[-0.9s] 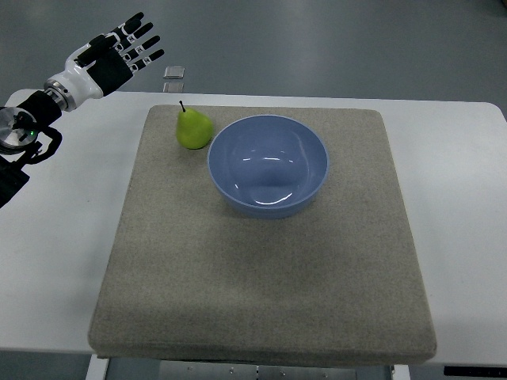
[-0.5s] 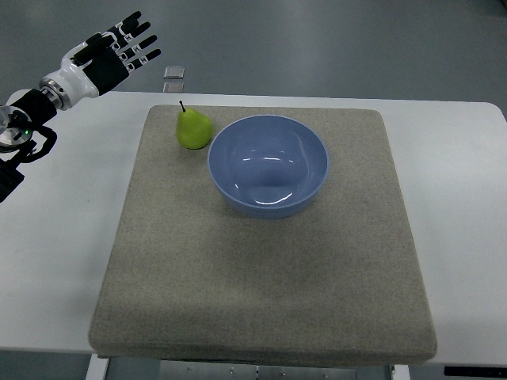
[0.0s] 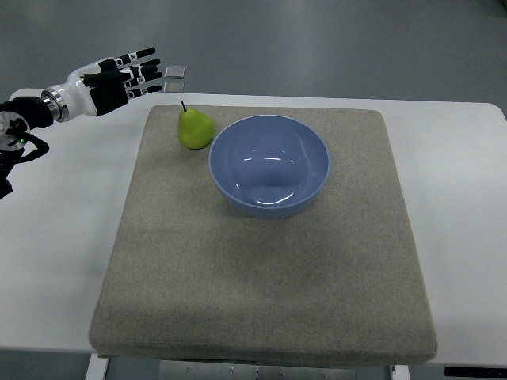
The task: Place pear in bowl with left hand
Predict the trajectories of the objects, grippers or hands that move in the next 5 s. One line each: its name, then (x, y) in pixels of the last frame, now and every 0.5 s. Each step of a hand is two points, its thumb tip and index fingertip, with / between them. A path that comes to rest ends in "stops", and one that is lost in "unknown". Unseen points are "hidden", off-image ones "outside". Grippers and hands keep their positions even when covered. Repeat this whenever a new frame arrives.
green pear: (194, 129) (194, 129) (194, 129) (194, 129) (194, 129) (195, 122) (197, 114) (230, 115) (256, 135) (262, 160) (260, 171)
white and black robot hand: (129, 76)/(154, 51) (174, 89)/(178, 40) (179, 116)/(192, 66) (185, 143)/(206, 93) (189, 151)/(211, 102) (192, 144)/(212, 102) (196, 134)/(213, 101) (223, 139)/(252, 100) (243, 160)/(281, 123) (255, 161)/(294, 115) (265, 135)/(303, 66)

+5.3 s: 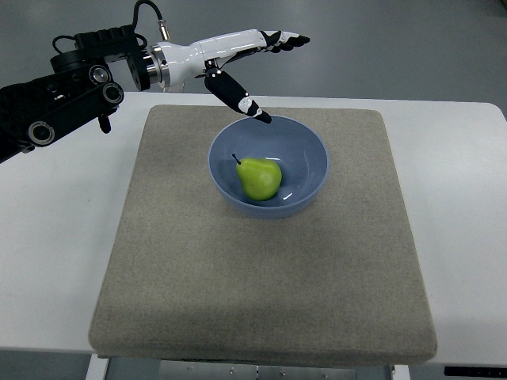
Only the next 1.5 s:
green pear: (259, 177) (271, 181) stops
white and black robot hand: (270, 121)/(308, 40) (213, 45)/(205, 0) (146, 37)/(147, 7) (113, 51)/(138, 19)

